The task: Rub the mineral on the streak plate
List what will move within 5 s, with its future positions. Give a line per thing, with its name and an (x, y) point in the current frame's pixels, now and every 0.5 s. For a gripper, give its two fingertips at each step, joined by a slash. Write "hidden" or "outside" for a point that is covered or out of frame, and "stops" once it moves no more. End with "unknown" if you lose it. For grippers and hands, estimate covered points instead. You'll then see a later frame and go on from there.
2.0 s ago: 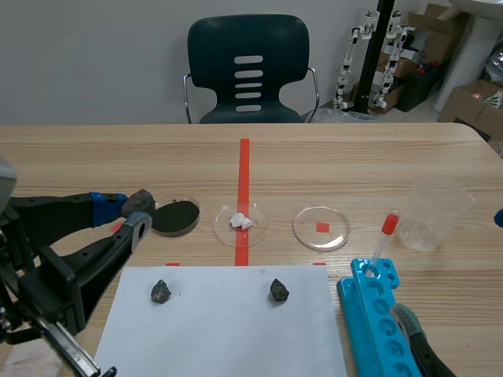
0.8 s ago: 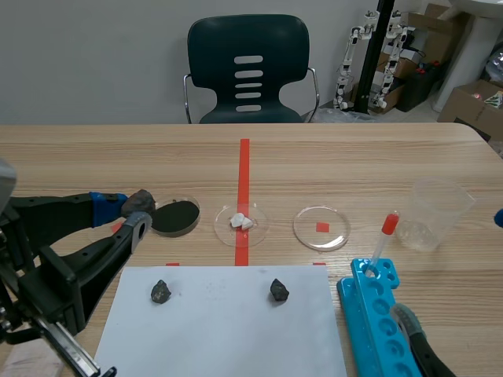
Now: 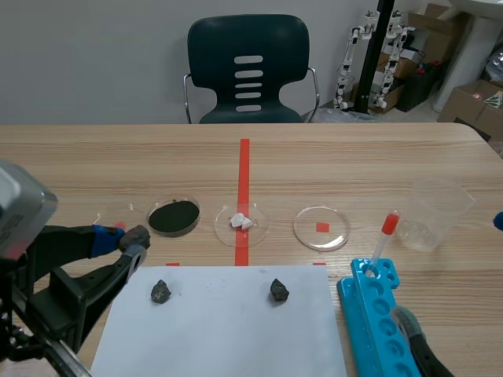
dark gray mineral rock: (135, 239) (104, 270) hidden hidden hidden hidden hidden hidden hidden hidden hidden
white streak plate: (43, 345) (43, 345) (43, 345) (43, 345) (43, 345) (44, 345) (44, 346) (35, 348) (21, 352) (6, 355) (19, 351)
robot's left gripper: (128, 243)/(137, 251) (99, 276)/(108, 281) (53, 312)/(62, 313) (39, 304)/(49, 305) (36, 310)/(45, 311) (35, 324)/(45, 324) (52, 318)/(62, 318) (79, 321)/(87, 321) (40, 314)/(50, 314) (24, 314)/(35, 315) (69, 312)/(78, 312)

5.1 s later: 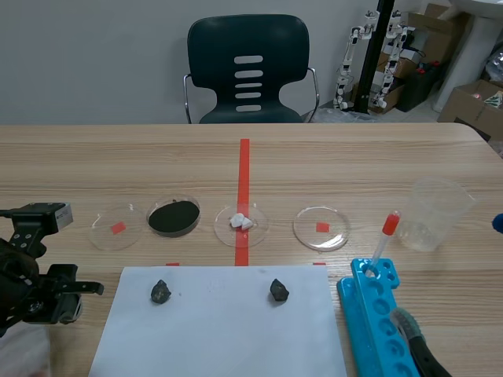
dark gray mineral rock: hidden hidden hidden hidden hidden hidden hidden hidden hidden (158, 237) (168, 254)
white streak plate: (21, 350) (29, 349) (38, 347) (44, 346) stops
robot's left gripper: (69, 312)/(78, 312) (7, 316)/(18, 317) (49, 323)/(59, 323) (70, 317)/(79, 317) (17, 318)/(28, 319) (69, 322)/(78, 321) (42, 319)/(52, 319) (33, 299)/(43, 300) (76, 227)/(86, 230) (147, 232)/(156, 239) (162, 260)/(171, 268)

